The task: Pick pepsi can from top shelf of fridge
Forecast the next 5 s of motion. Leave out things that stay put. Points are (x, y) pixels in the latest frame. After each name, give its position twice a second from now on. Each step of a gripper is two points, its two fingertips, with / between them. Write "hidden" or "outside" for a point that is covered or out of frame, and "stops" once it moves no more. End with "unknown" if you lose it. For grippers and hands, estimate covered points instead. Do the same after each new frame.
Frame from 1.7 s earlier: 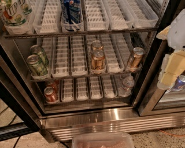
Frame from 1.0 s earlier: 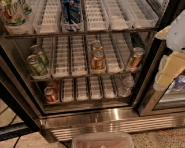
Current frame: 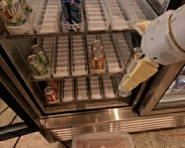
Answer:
robot gripper with yellow fingers: (121, 90)/(134, 27) (111, 89)/(127, 24) (102, 88)/(120, 22) (74, 78)/(104, 13) (61, 70)/(95, 3) (61, 70)/(95, 3) (61, 70)/(95, 3) (64, 67)/(101, 4) (73, 57)/(120, 5) (71, 51)/(122, 1) (71, 51)/(122, 1)

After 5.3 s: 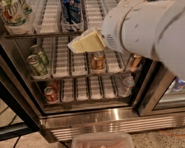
robot gripper with yellow fingers: (69, 47)/(121, 1) (68, 44)/(123, 6) (68, 41)/(124, 10) (64, 36)/(123, 8) (61, 33)/(122, 5) (60, 33)/(121, 5) (58, 33)/(118, 4) (57, 29)/(115, 2) (57, 28)/(115, 1) (58, 26)/(116, 0) (62, 23)/(116, 0)

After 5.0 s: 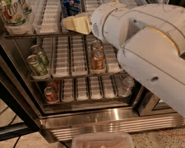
blue Pepsi can: (72, 13) (72, 13) (72, 13) (72, 13) (72, 13) (72, 13) (71, 13) (71, 11) (69, 6) (68, 9) (67, 11)
robot gripper with yellow fingers: (62, 23)/(116, 0) (61, 22)/(112, 1) (53, 24)/(99, 2) (49, 23)/(93, 3) (49, 21)/(87, 4) (51, 19)/(81, 5) (57, 15)/(80, 5) (56, 13)/(79, 4) (54, 7)/(77, 0) (53, 9)/(77, 1) (51, 11)/(77, 2)

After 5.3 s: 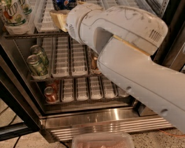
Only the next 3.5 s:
blue Pepsi can: (66, 12) (73, 12) (75, 12) (70, 12) (66, 10) (64, 7) (82, 10) (102, 15)
blue Pepsi can: (65, 9) (69, 11) (70, 12) hidden hidden hidden hidden (71, 13)
robot gripper with yellow fingers: (51, 13)/(77, 2) (56, 12)/(83, 3) (58, 12)/(85, 3) (53, 11)/(83, 2) (47, 3)/(82, 0) (44, 1)/(81, 0) (63, 5)/(100, 3) (84, 9)/(120, 7)

